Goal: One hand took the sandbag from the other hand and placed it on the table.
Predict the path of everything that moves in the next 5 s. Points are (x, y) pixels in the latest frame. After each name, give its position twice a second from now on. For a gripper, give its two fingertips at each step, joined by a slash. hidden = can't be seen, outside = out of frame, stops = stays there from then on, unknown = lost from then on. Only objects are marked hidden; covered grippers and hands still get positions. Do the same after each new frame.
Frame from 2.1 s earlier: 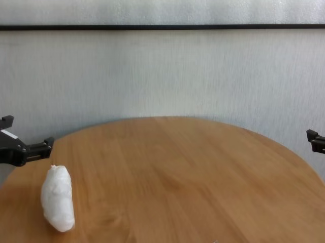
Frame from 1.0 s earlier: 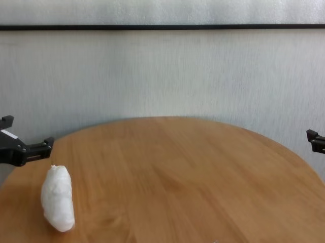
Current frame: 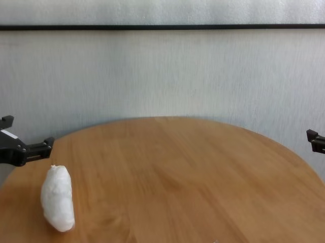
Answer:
robot's left gripper: (14, 116)/(52, 135) (16, 134)/(54, 151) (22, 162)/(63, 173) (28, 165)/(72, 173) (33, 178)/(77, 185) (33, 189)/(78, 195) (34, 193)/(77, 198) (31, 196)/(74, 202) (30, 196)/(72, 201) (35, 197)/(68, 201) (40, 197)/(64, 200)

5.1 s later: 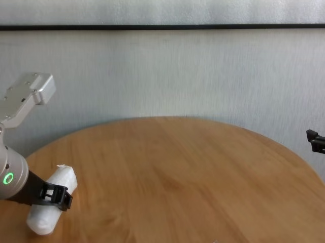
white sandbag: (52, 200) (52, 200) (52, 200) (64, 189) (84, 172) (104, 154) (145, 129) (178, 109) (180, 110) stops
robot's left gripper: (40, 198)/(63, 200) (41, 198)/(63, 200) (41, 198)/(63, 200) (42, 197)/(63, 199) (57, 184)/(77, 187) (103, 147)/(122, 151) (151, 115)/(168, 119) (172, 106)/(189, 109) (176, 106)/(193, 111) stops
robot's right gripper: (305, 136)/outside (305, 136)/outside (305, 136)/outside (305, 136)/outside (305, 136)/outside (305, 136)/outside (305, 136)/outside (305, 136)/outside (305, 136)/outside (290, 117)/outside (263, 90)/(298, 79)

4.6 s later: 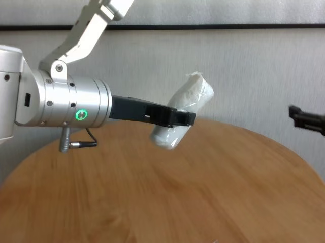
robot's right gripper: (284, 111)/(322, 94) (259, 89)/(293, 80) (244, 83)/(271, 94) (225, 79)/(246, 102) (206, 80)/(225, 105) (191, 77)/(209, 103) (179, 77)/(198, 103) (174, 80)/(194, 106) (176, 82)/(193, 104) (179, 85)/(191, 101) (181, 84)/(191, 98)

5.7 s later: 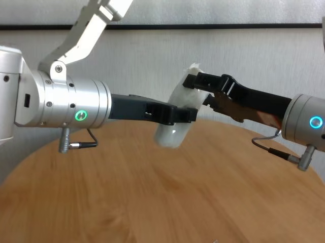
white sandbag: (182, 106) (178, 107) (194, 107) (224, 107) (253, 107) (270, 129) (278, 152) (279, 162) (278, 165) (272, 165) (270, 164)
robot's left gripper: (175, 107)/(193, 112) (171, 106)/(197, 113) (157, 101)/(190, 109) (128, 92)/(162, 97) (96, 93)/(133, 96) (83, 89)/(122, 92) (74, 84)/(114, 87) stops
robot's right gripper: (181, 79)/(192, 94) (180, 79)/(190, 94) (191, 84)/(202, 97) (225, 81)/(237, 92) (251, 85)/(264, 93) (262, 106)/(276, 112) (267, 129)/(282, 133) (267, 142)/(283, 144) (266, 144)/(284, 145) (262, 143)/(287, 145) (261, 142)/(290, 145)

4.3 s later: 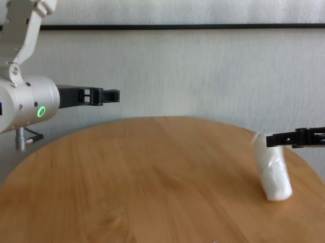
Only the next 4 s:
white sandbag: (272, 167) (272, 163) (267, 166) (254, 182) (246, 189) stops
robot's left gripper: (72, 85)/(112, 88) (72, 85)/(112, 88) (72, 85)/(113, 88) (68, 87)/(108, 89) (58, 92)/(100, 94) (64, 91)/(105, 94) (70, 90)/(111, 93) stops
robot's right gripper: (264, 143)/(286, 145) (261, 142)/(289, 145) (258, 138)/(287, 141) (229, 114)/(258, 113) (184, 99)/(214, 96) (160, 104)/(191, 100) (155, 107)/(187, 104) stops

